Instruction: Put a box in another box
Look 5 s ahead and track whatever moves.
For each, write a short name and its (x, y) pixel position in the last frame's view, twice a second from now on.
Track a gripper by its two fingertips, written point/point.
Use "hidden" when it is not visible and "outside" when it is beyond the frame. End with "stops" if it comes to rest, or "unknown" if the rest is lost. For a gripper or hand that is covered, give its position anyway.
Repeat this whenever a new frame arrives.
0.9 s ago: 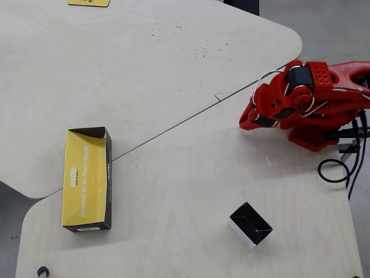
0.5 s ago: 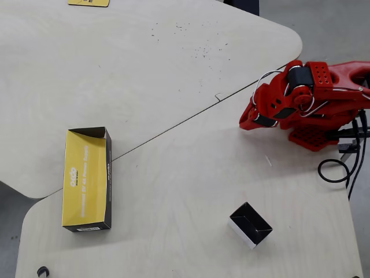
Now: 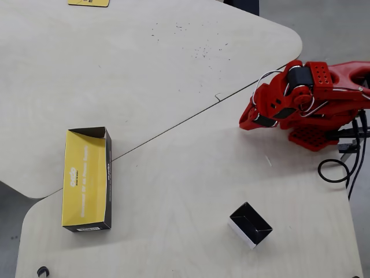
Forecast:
small black and white box: (250, 225) (250, 225) (250, 225) (250, 225) (250, 225) (250, 225) (250, 225) (250, 225) (250, 225) (218, 213) (165, 191)
gripper: (241, 126)/(241, 126) (241, 126)/(241, 126) (241, 126)/(241, 126) (241, 126)/(241, 126) (231, 124)/(230, 128) (232, 134)/(215, 149) (249, 183)/(218, 196) (263, 209)/(231, 228) (259, 215)/(231, 237) (259, 220)/(246, 234) (191, 188)/(176, 199)

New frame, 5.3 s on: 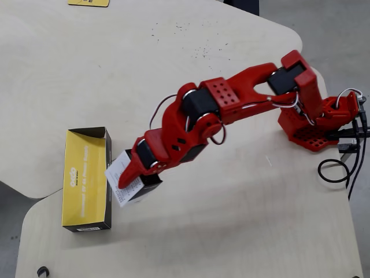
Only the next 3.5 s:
small black and white box: (132, 178) (98, 169) (87, 161) (88, 173) (91, 183) stops
gripper: (140, 182)/(122, 187) (102, 173)/(85, 174) (92, 165)/(75, 166) (99, 168)/(71, 170) (154, 158)/(136, 178) (232, 147)/(232, 149) (240, 143)/(240, 143) (244, 140)/(244, 140)

